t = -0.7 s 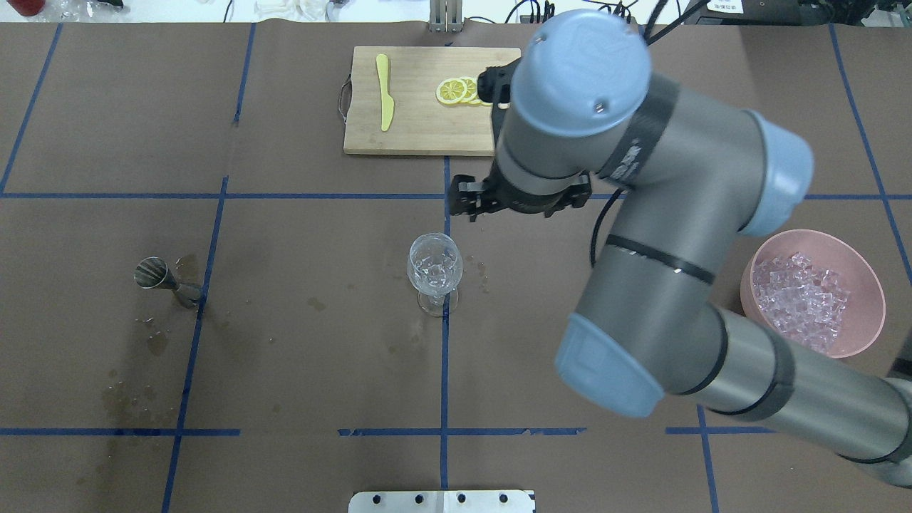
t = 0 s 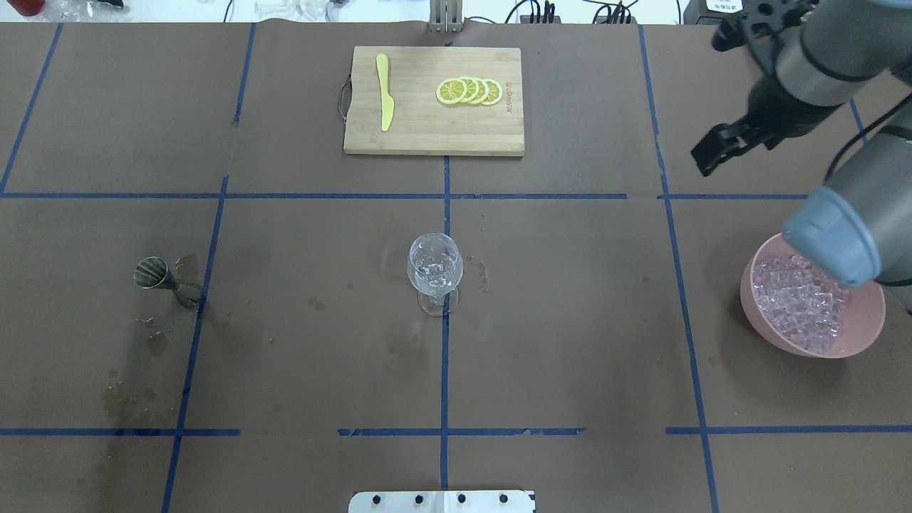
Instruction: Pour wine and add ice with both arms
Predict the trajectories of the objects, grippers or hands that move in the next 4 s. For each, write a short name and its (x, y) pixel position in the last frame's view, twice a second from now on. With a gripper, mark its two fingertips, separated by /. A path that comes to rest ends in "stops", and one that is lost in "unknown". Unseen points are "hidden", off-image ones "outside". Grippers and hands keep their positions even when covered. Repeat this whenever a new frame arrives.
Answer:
robot's right gripper: (737, 154)/(796, 129) outside outside outside stops

